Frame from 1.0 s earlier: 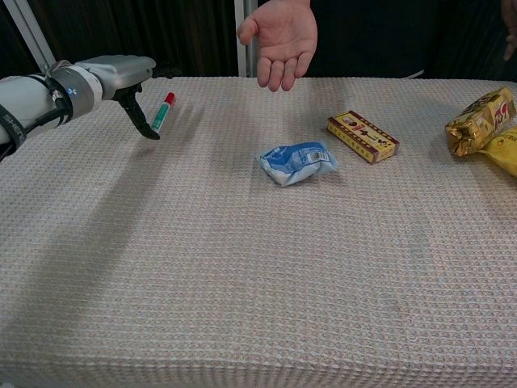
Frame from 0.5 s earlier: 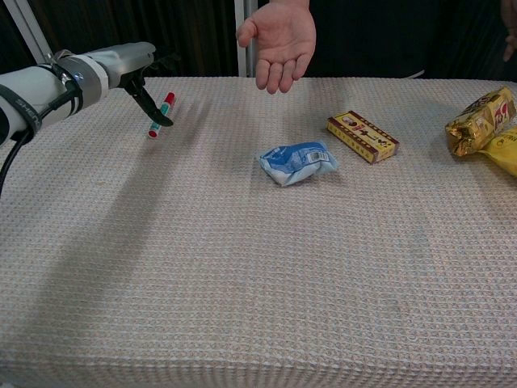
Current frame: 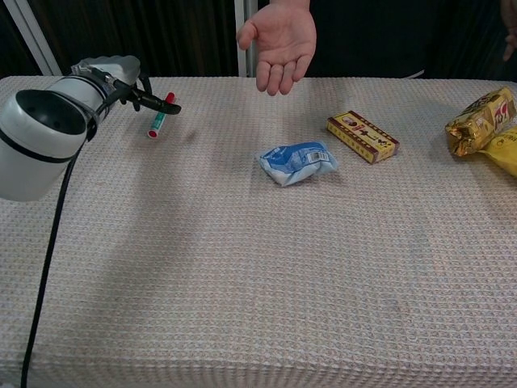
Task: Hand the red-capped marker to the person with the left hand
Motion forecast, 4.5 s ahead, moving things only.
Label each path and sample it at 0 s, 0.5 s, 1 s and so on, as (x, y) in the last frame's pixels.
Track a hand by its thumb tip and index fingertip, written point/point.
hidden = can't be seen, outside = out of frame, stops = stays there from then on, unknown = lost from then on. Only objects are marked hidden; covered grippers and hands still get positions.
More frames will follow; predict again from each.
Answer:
red-capped marker: (162, 115) (162, 115) (162, 113) (160, 112) (159, 92) (113, 61) hidden (202, 8) (228, 39) (235, 49)
five-fingered robot hand: (179, 109)/(149, 95) (162, 125)/(141, 111) (146, 132)/(143, 118) (143, 132)/(141, 117) (144, 116)/(141, 101) (98, 88)/(90, 74) outside (181, 29)/(178, 9) (197, 60)/(205, 38) (183, 63)/(186, 18)
human hand on the left: (242, 48)/(261, 90) (242, 50)/(260, 92) (242, 52)/(261, 92) (242, 53)/(260, 94) (241, 55)/(258, 95) (236, 56)/(253, 96) (225, 55)/(242, 93) (211, 52)/(228, 85) (205, 51)/(227, 76) (202, 49)/(225, 69)

